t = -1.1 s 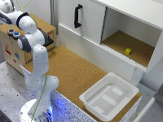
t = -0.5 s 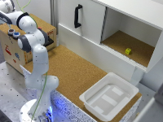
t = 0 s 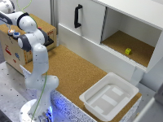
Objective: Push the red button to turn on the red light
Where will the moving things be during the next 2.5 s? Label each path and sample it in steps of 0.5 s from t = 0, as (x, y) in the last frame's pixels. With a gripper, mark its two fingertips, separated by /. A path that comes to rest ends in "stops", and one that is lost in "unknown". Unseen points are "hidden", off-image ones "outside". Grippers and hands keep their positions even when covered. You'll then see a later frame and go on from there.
gripper: (10, 26)/(10, 26) (9, 23)/(8, 23) (11, 20)/(10, 20) (16, 19)/(7, 20) (26, 17)/(16, 18) (34, 16)/(25, 18)

